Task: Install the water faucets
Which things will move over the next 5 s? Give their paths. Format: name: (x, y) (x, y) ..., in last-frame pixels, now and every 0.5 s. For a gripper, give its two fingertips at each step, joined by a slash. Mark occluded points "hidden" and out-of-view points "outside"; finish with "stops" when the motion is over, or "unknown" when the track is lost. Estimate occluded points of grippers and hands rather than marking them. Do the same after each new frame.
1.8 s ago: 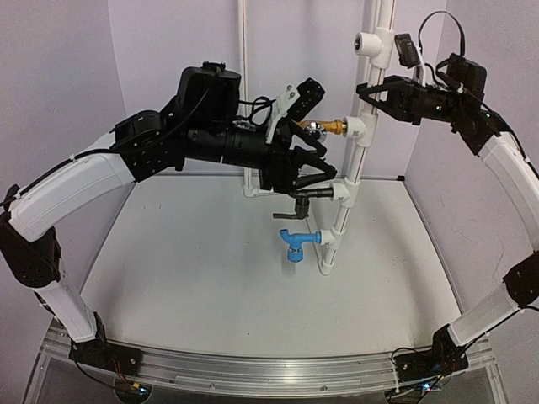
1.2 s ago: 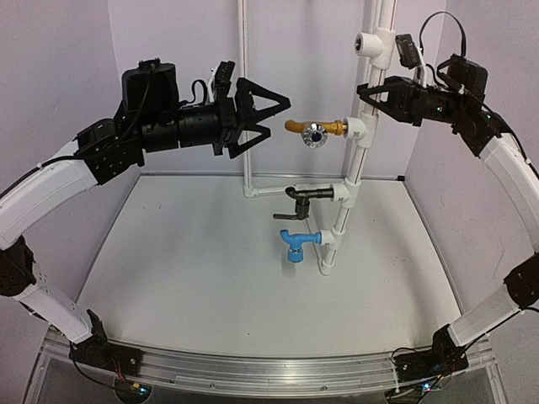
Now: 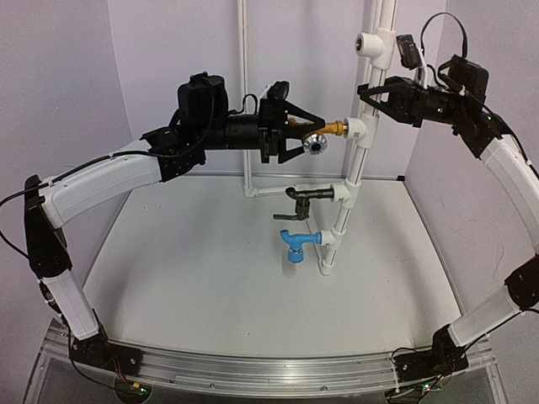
orange faucet: (316, 135) (314, 136) (313, 135) (314, 132) (315, 130) (315, 130) (315, 130) (315, 130) (316, 129) (316, 128) (315, 123)
left gripper: (325, 124)/(310, 147) (315, 141)/(306, 137) (312, 154)/(302, 135) (312, 146)/(302, 125) (302, 150)/(294, 121) (276, 159)/(262, 130) (273, 110)/(253, 141) (297, 101)/(292, 149) (321, 115)/(318, 156) (323, 114)/(321, 142) (321, 120)/(315, 129)

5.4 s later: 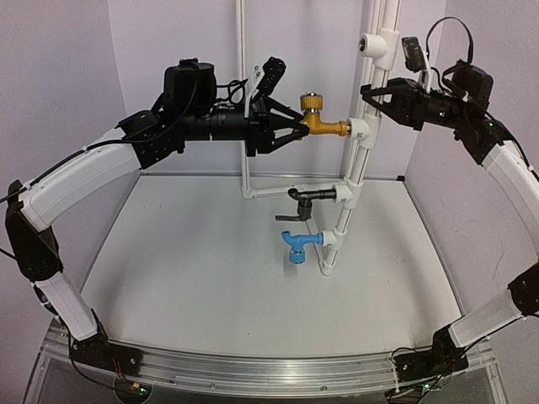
orange faucet: (317, 120) (317, 120) (317, 120) (318, 121) (320, 123) (321, 126) (320, 131) (320, 135) stops
left gripper: (309, 130)/(304, 118) (312, 130)/(299, 105) (326, 132)/(312, 114) (335, 142)/(322, 117) (338, 150)/(330, 109) (348, 149)/(342, 109) (346, 176)/(341, 137) (342, 197)/(335, 161) (315, 151)/(303, 144) (294, 109)/(283, 139) (318, 120)/(304, 148)

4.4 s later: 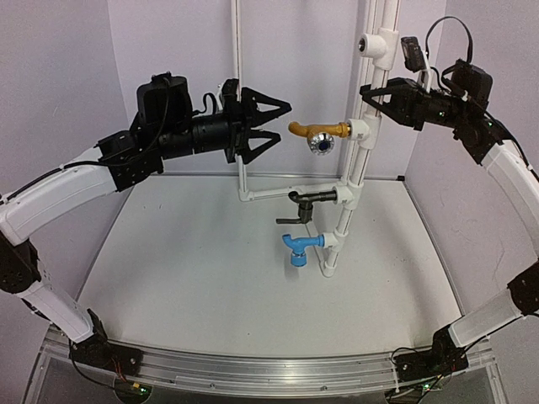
left gripper: (291, 108)/(280, 138) (315, 119)/(301, 147) (332, 129)/(314, 152) (319, 140)/(304, 132) (317, 148)/(301, 122) (322, 151)/(305, 121) (320, 149)/(309, 119) (314, 149)/(306, 110) (291, 148)/(273, 113) (276, 120)/(252, 121) (299, 116)/(283, 143)

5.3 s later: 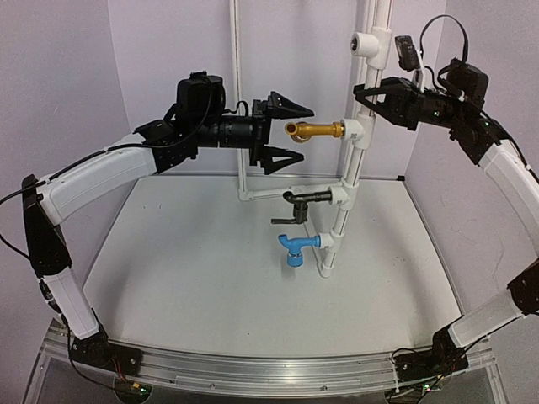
white pipe frame: (348, 141) (346, 141) (347, 141) (347, 141) (347, 141) (347, 141) (347, 141) (346, 141) (344, 144) (341, 143) (337, 140)
left gripper: (314, 114)/(304, 157) (319, 118)/(313, 151) (321, 120)/(315, 141) (316, 132)/(305, 130) (312, 149)/(299, 120) (312, 154)/(301, 114) (328, 141)/(315, 112) (332, 157)/(330, 118) (335, 169)/(331, 125) (312, 141)/(300, 117) (264, 79)/(241, 101)
right gripper: (355, 95)/(354, 88) (354, 95)/(352, 88) (354, 95)/(352, 88) (355, 96)/(353, 88) (355, 96)/(353, 88) (355, 96)/(353, 88) (355, 96)/(353, 88) (354, 96)/(352, 88) (353, 99)/(350, 90) (349, 98)/(346, 89) (344, 93)/(342, 86)

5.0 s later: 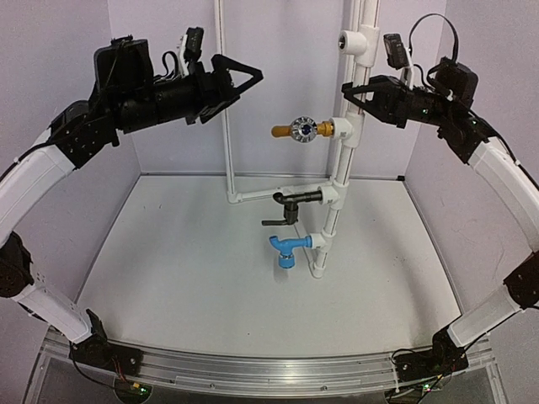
left gripper: (263, 76)/(239, 96) (289, 109)/(277, 144) (310, 117)/(297, 150) (310, 127)/(293, 139) (304, 143)/(285, 123) (299, 138)/(293, 118) (269, 132)/(251, 125) (258, 124)/(235, 138) (292, 115)/(276, 155) (311, 115)/(301, 148) (309, 120)/(299, 134)

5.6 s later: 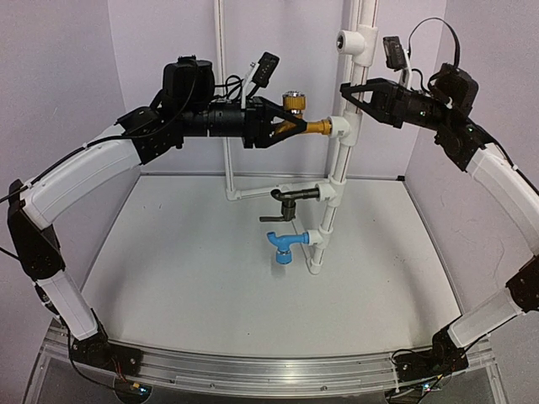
orange faucet: (299, 119) (300, 120) (300, 128) (298, 132) (297, 132) (297, 132) (297, 132) (298, 131) (299, 127) (299, 123) (299, 120)
left gripper: (307, 126)/(297, 118) (310, 116)/(299, 94) (322, 134)/(314, 108) (316, 180)/(305, 154) (304, 177)/(286, 158) (287, 135)/(274, 150) (287, 111)/(284, 156) (300, 108)/(303, 157) (300, 98)/(300, 141) (299, 81)/(291, 109) (296, 59)/(287, 80)

